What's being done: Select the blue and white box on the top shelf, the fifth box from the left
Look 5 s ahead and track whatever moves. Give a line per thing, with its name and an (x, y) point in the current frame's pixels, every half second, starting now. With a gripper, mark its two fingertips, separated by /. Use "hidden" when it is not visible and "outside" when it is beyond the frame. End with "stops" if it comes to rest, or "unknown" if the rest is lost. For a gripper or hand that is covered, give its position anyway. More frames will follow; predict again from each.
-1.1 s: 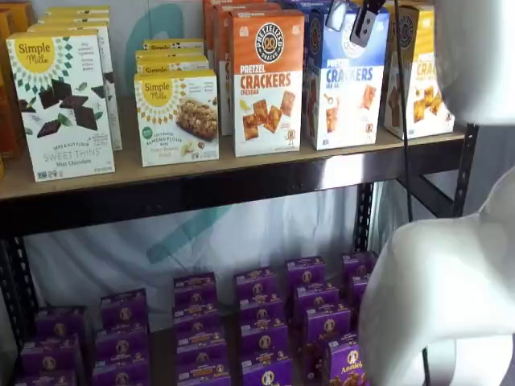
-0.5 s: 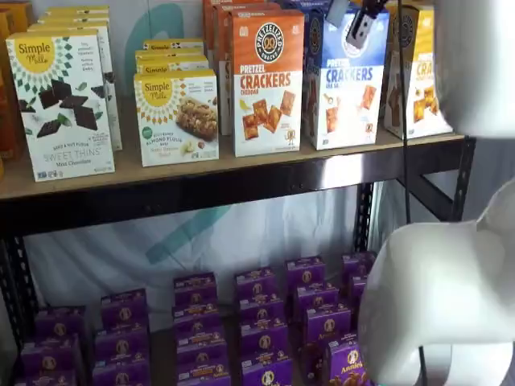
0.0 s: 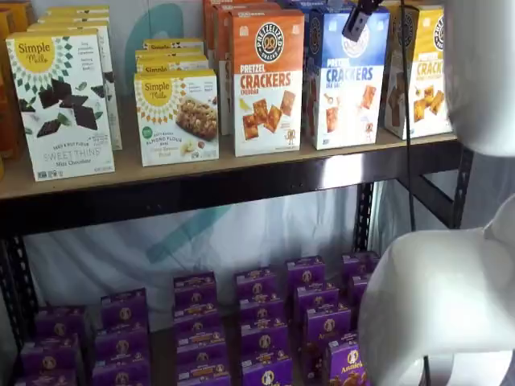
robot gripper: (349, 39)/(332, 13) (358, 28)/(342, 2) (355, 19)/(340, 0) (349, 23)/(334, 0) (349, 28)/(333, 4) (349, 32)/(333, 8) (350, 31)/(334, 9) (352, 28)/(336, 9) (352, 31)/(336, 12) (350, 35)/(336, 16) (353, 37)/(339, 20)

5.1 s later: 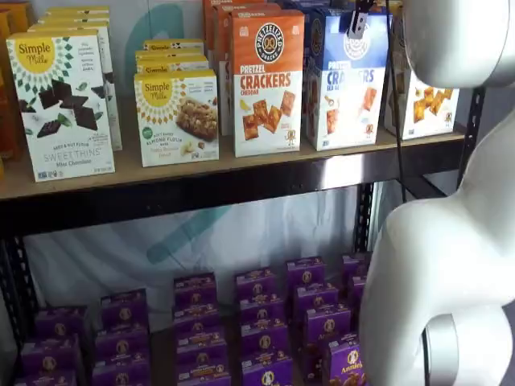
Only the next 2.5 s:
blue and white pretzel cracker box: (348, 78) (348, 79) (348, 79) (353, 81) (359, 84) (362, 86)
robot gripper: (354, 38)/(340, 21) (352, 42)/(341, 28) (349, 43)/(341, 30) (353, 45)/(345, 32) (359, 46)/(350, 33) (363, 47)/(353, 34)

